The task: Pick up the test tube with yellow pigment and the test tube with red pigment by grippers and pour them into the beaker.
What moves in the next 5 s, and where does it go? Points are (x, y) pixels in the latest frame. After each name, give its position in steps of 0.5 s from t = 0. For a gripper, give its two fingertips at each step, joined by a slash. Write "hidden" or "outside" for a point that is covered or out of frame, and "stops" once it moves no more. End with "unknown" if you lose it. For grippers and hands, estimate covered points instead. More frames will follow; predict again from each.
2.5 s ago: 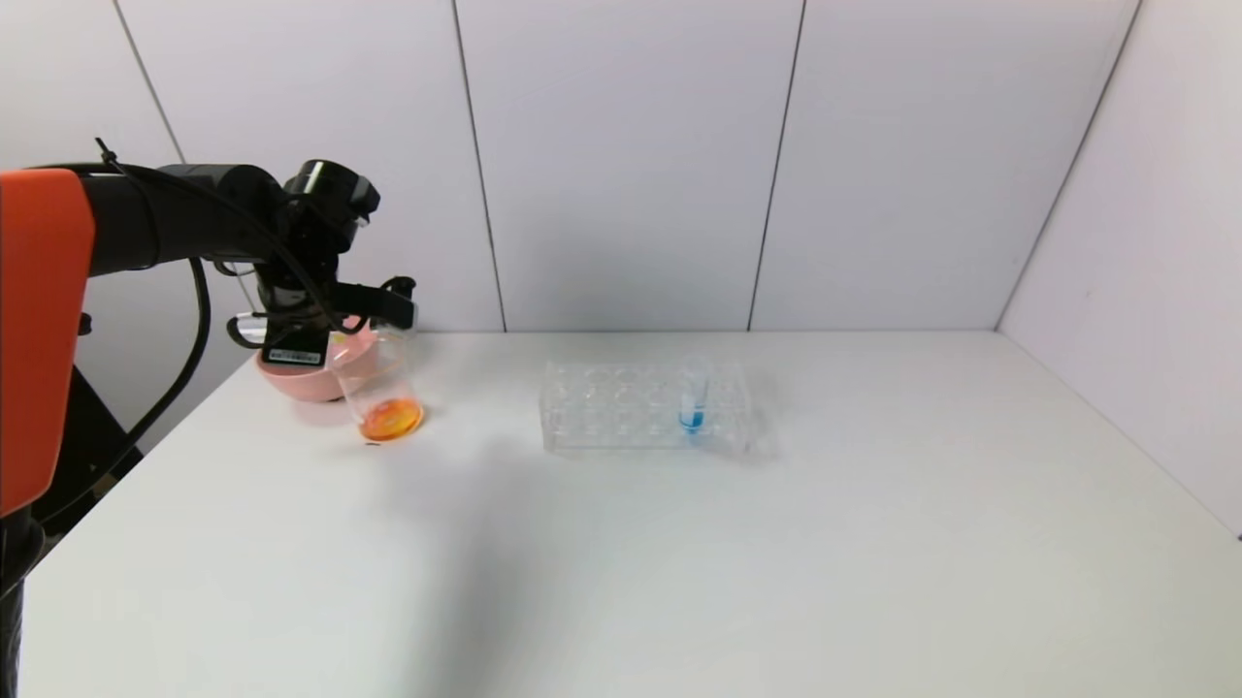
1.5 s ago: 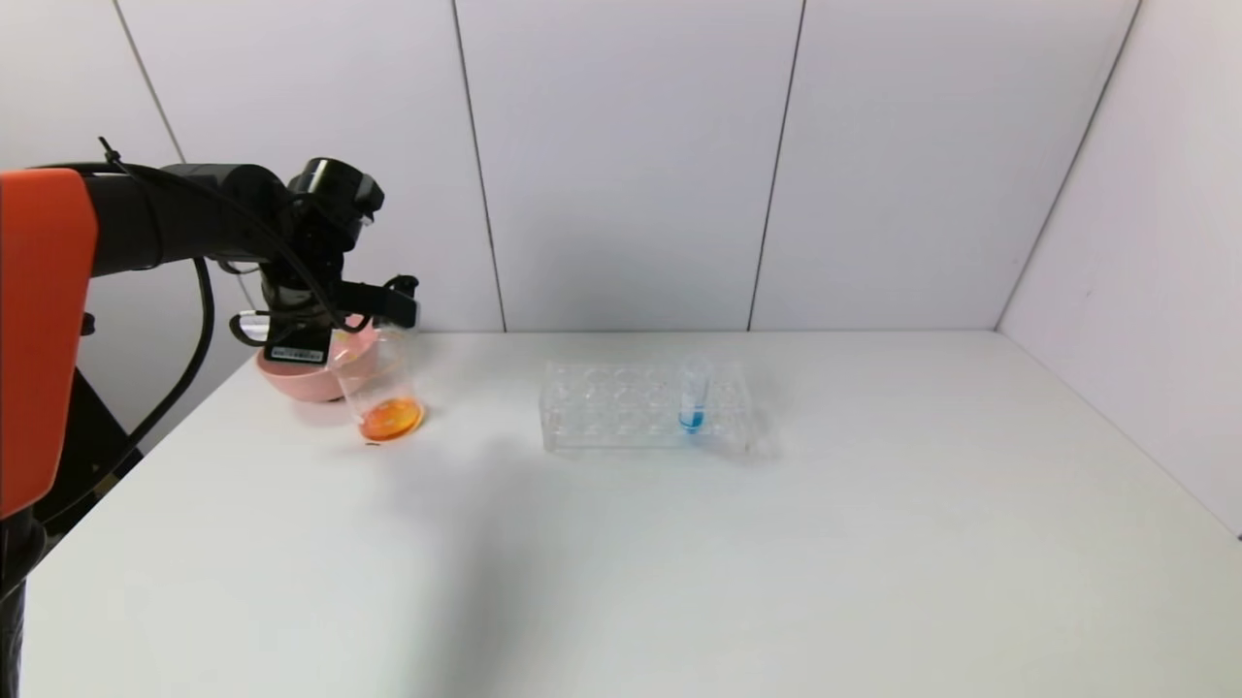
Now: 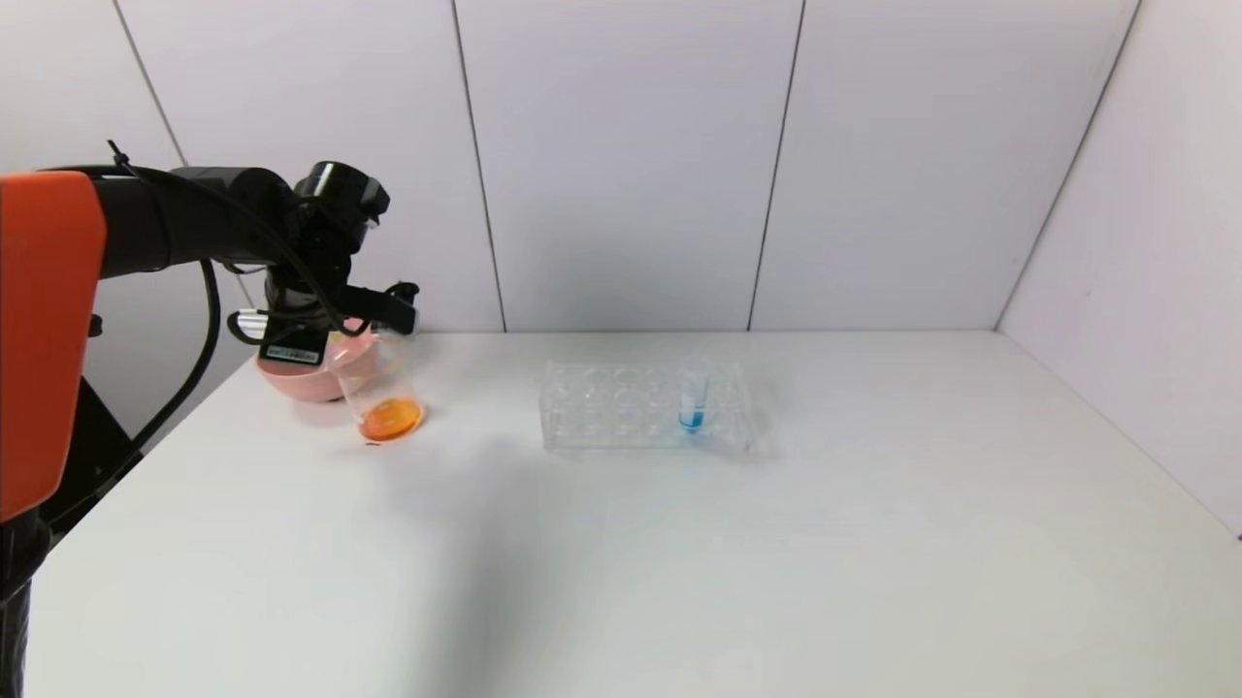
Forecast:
clear test tube: (299, 328) (300, 329) (301, 330) (301, 329) (304, 319) (306, 309) (320, 280) (335, 250) (352, 217) (355, 195) (346, 208)
robot's left gripper: (301, 322)/(297, 342) (299, 320)/(294, 340) (301, 321)/(295, 341) (301, 321)/(295, 341) (301, 320)/(295, 340) (303, 302)/(305, 323) (313, 282)/(325, 300) (333, 238)/(352, 250) (352, 201)/(372, 206) (342, 171)/(362, 172) (339, 188)/(360, 188)

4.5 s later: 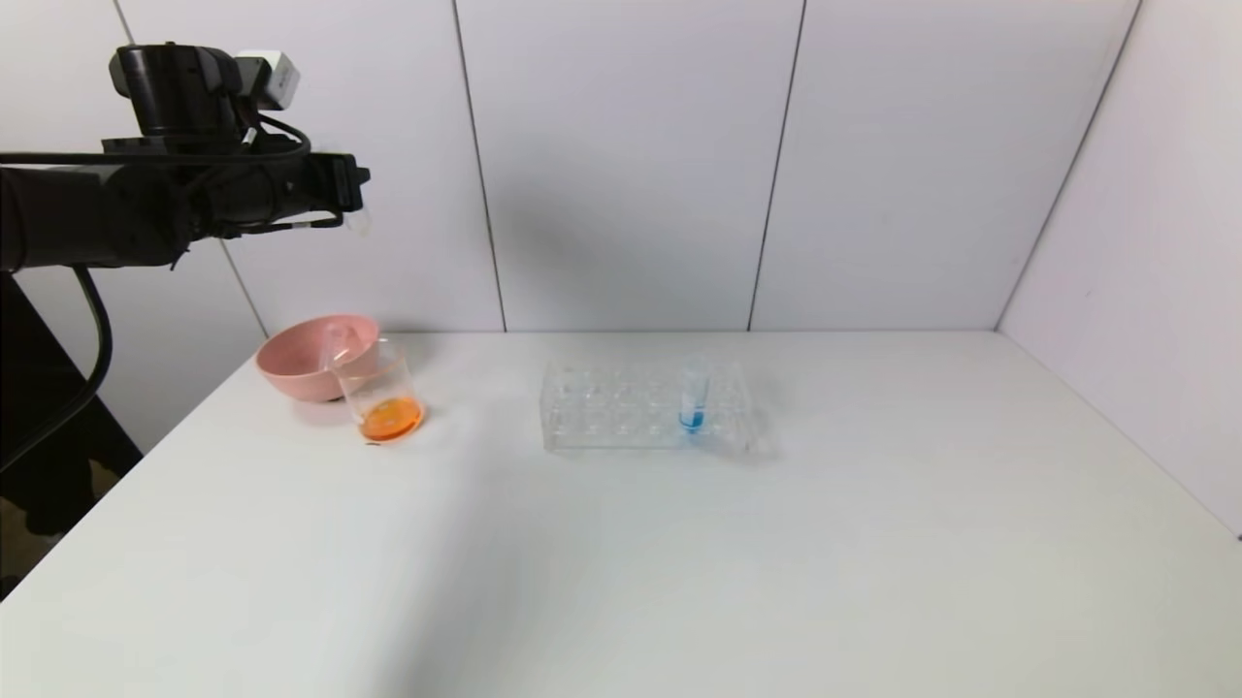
clear test tube: (355, 194) (347, 207) (320, 223) (306, 251) (318, 296) (324, 324) (324, 334) (310, 359) stops
robot's left gripper: (341, 170)/(362, 171) (341, 187)/(362, 187) (304, 204)/(325, 203) (286, 236)/(306, 235) (303, 275)/(322, 274) (313, 299)/(331, 298) (318, 306)/(343, 304) (298, 305)/(365, 300) (294, 301)/(365, 296) (281, 262)/(359, 260) (226, 202)/(323, 212)

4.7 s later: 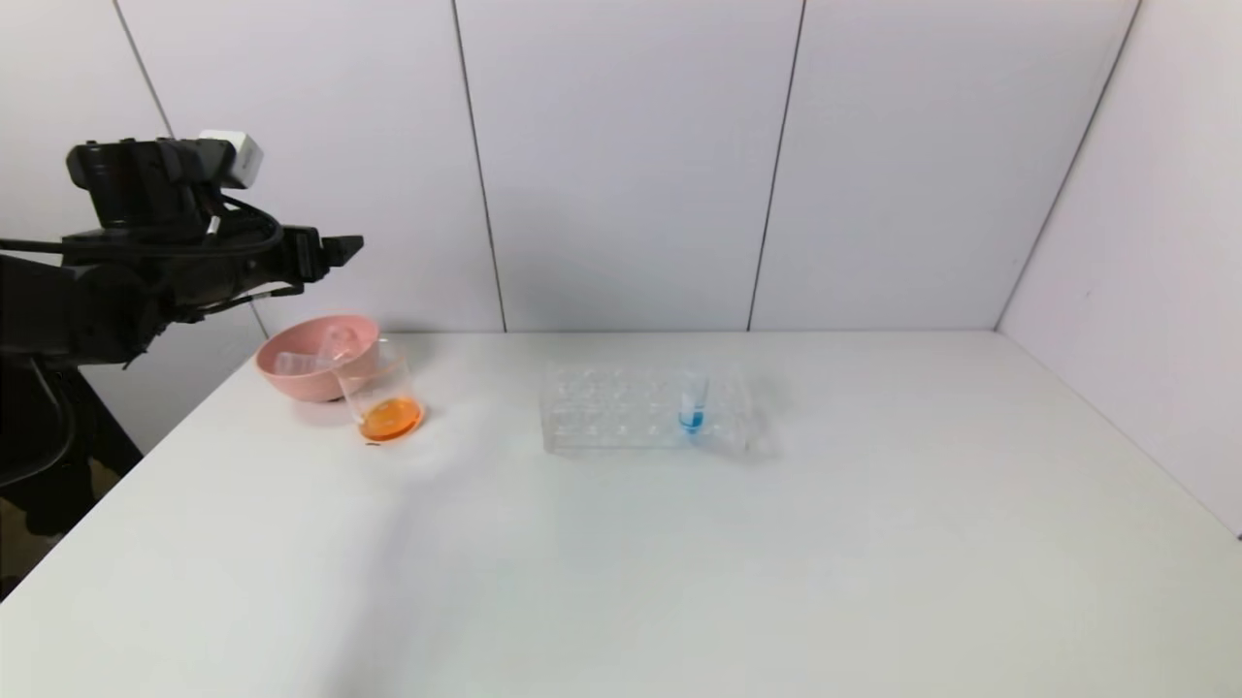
robot's left gripper: (266, 233)/(351, 238) (168, 177)/(281, 189) outside/(77, 182) outside outside outside outside outside outside stops

